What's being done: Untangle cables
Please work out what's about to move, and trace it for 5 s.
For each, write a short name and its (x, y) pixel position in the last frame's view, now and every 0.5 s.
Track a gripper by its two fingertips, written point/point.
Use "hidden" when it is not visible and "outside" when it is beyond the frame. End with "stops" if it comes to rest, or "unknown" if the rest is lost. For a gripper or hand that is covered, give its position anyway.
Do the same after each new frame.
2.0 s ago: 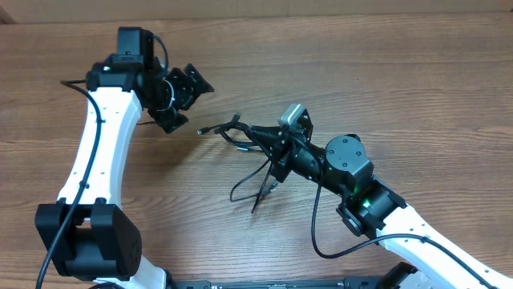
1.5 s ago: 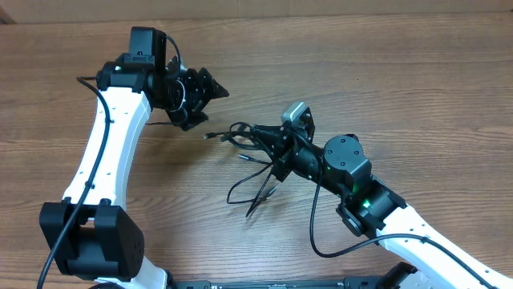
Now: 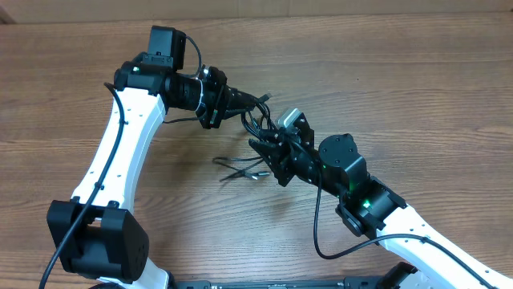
short black cable: (252, 138) (238, 123) (248, 98) (274, 114) (300, 131) (283, 144) (257, 156) (243, 160) stops
black cable with silver plugs: (250, 146) (237, 133) (240, 108) (267, 122) (293, 136) (275, 150) (247, 164) (231, 170) stops
black cable with black plugs: (251, 143) (238, 129) (246, 103) (272, 118) (298, 134) (283, 149) (258, 163) (244, 169) stops
robot's left gripper: (253, 105)/(253, 105) (236, 95)/(236, 95) (247, 88)/(247, 88) (272, 101)/(272, 101) (271, 112)/(271, 111) (261, 103)/(261, 103) (255, 99)/(255, 99) (233, 119)/(249, 87) (194, 146)/(225, 122) (197, 154)/(236, 144) (195, 153)/(234, 141)
robot's right gripper: (252, 142)/(259, 134) (253, 138)/(271, 123) (247, 137)/(276, 121) (249, 134)/(279, 121) (298, 116)/(329, 116) (303, 113)/(335, 113) (281, 129)/(306, 121) (273, 152)/(290, 141) (274, 157)/(292, 148) (276, 152)/(296, 145) (276, 176)/(298, 160)

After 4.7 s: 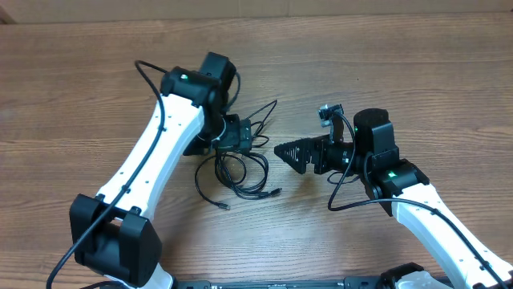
short black cable: (245, 157) (245, 157) (245, 157) (245, 157) (245, 157) (243, 158) (244, 156) (247, 152) (250, 149) stops
black cable with silver plugs: (232, 168) (232, 168) (232, 168) (232, 168) (232, 168) (230, 169) (233, 166) (241, 159) (248, 153) stops
black cable with black plugs: (244, 166) (244, 166) (244, 166) (244, 166) (244, 166) (242, 168) (244, 166) (249, 160) (254, 154) stops
robot's left gripper: (204, 152)/(244, 148) (193, 155)/(230, 137) (192, 153)/(228, 133) (193, 152)/(229, 133) (195, 153)/(232, 133) (198, 152)/(234, 132) (198, 152)/(234, 132) (199, 152)/(235, 132) (201, 138)/(233, 114) (207, 121)/(235, 101) (214, 151)/(237, 116)
robot's right gripper: (277, 151)/(298, 144) (270, 173)/(291, 150) (252, 175)/(270, 149) (249, 174)/(267, 149) (249, 173)/(266, 149) (252, 171)/(262, 158) (244, 170)/(244, 170) (256, 135)/(257, 135) (261, 128)/(261, 127) (261, 125)/(262, 125) (263, 124)/(263, 124)

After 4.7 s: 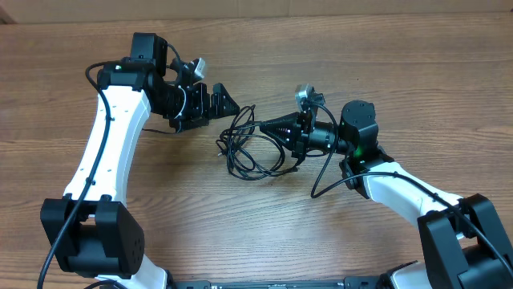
short black cable: (251, 147) (251, 148) (251, 149) (253, 149) (248, 146) (235, 137) (232, 124) (230, 118) (242, 111) (263, 101) (268, 102)
black cable with silver plugs: (248, 151) (248, 152) (248, 153) (250, 153) (245, 150) (231, 141) (229, 128) (227, 121) (238, 114) (259, 103) (264, 106)
black cable with black plugs: (255, 153) (255, 154) (255, 155) (257, 155) (252, 152) (239, 141) (236, 127) (233, 119) (245, 112) (267, 102) (272, 104)
robot's left gripper: (210, 121)/(239, 110) (228, 155)/(245, 114) (235, 153)/(243, 123) (242, 138)/(242, 137) (231, 137)/(231, 137) (223, 130)/(223, 129) (219, 113)/(219, 113) (214, 109)/(214, 109) (227, 99)/(226, 99) (246, 96)/(246, 96) (249, 96)/(249, 96)
robot's right gripper: (262, 126)/(262, 126) (263, 121)/(263, 121) (260, 126)/(260, 126) (260, 129)/(260, 128) (291, 114)/(305, 107) (295, 125)/(307, 119) (258, 156)/(271, 133) (231, 182)/(249, 156) (220, 150)/(248, 119) (233, 134)/(263, 106) (255, 115)/(255, 115)

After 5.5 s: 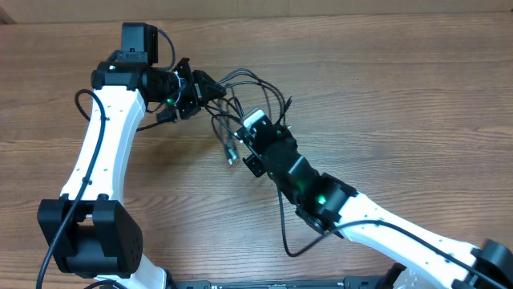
short black cable: (250, 108) (241, 122) (234, 135) (237, 151) (235, 160) (220, 171) (236, 172) (236, 188) (252, 191) stops
black cable with silver plugs: (245, 114) (229, 141) (214, 166) (208, 175) (209, 179) (216, 195) (227, 193) (234, 199) (242, 199) stops
black cable with black plugs: (254, 110) (249, 120) (244, 131) (244, 149) (239, 163) (233, 178) (249, 181) (260, 199) (270, 206) stops
robot's left gripper: (223, 92)/(223, 91) (191, 128)/(191, 128) (160, 166)/(160, 166) (156, 167)/(156, 167) (155, 167)/(155, 167) (155, 168)/(155, 167) (171, 152)/(171, 151) (184, 130)/(184, 130) (222, 125)/(226, 123) (222, 129)/(226, 128) (230, 131)/(234, 131)
robot's right gripper: (249, 126)/(249, 126) (258, 121)/(258, 121) (314, 95)/(318, 94) (328, 98)/(363, 97) (315, 152)/(358, 136) (289, 206)/(322, 183) (253, 182)/(279, 153) (243, 167)/(260, 142) (242, 169)/(256, 147) (241, 163)/(255, 141) (246, 154)/(252, 147)

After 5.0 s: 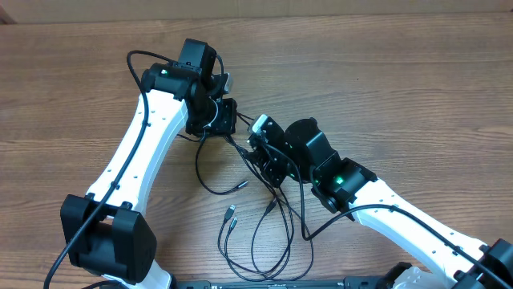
short black cable: (256, 193) (256, 193) (256, 186) (255, 161) (267, 137) (260, 136) (258, 143) (257, 147) (269, 150) (281, 153) (287, 156)
black cable with silver plugs: (246, 200) (244, 199) (244, 195) (250, 185) (260, 179) (259, 181) (257, 179) (254, 178) (255, 175) stops
black cable with black plugs: (270, 208) (270, 208) (271, 205) (275, 200) (281, 199) (272, 200) stops
robot's left gripper: (230, 131)/(234, 131) (216, 132)/(253, 130) (189, 130)/(223, 110) (176, 133)/(207, 108) (180, 140)/(211, 114) (227, 158)/(252, 123) (247, 133)/(261, 93) (208, 127)/(218, 87) (190, 138)/(211, 104) (186, 140)/(212, 110) (185, 140)/(213, 111)
robot's right gripper: (247, 154)/(251, 148) (250, 149)/(250, 149) (257, 143)/(257, 143) (271, 116)/(271, 116) (282, 105)/(282, 105) (274, 97)/(274, 97) (263, 108)/(263, 108) (254, 123)/(254, 123) (280, 91)/(280, 91) (293, 122)/(293, 122) (283, 145)/(322, 137)

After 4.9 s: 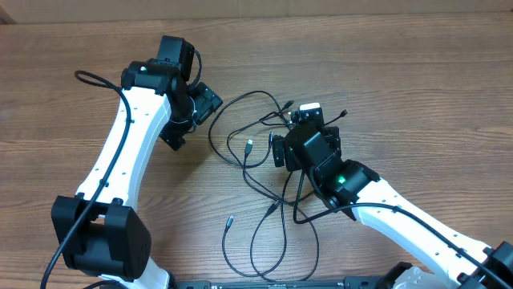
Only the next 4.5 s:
short black cable: (287, 156) (286, 158) (286, 157) (292, 148) (351, 108) (396, 100) (445, 131) (421, 157) (345, 153) (362, 140)
black cable with silver plugs: (256, 172) (256, 172) (256, 172) (256, 172) (269, 183) stops
robot's right gripper: (279, 140)/(318, 132) (306, 133)/(345, 130) (315, 142)/(316, 141) (318, 125)/(318, 125) (369, 65)/(369, 65) (418, 60)/(418, 60) (473, 105)/(473, 105) (450, 118)/(450, 118) (349, 115)/(349, 115) (398, 118)/(398, 118)

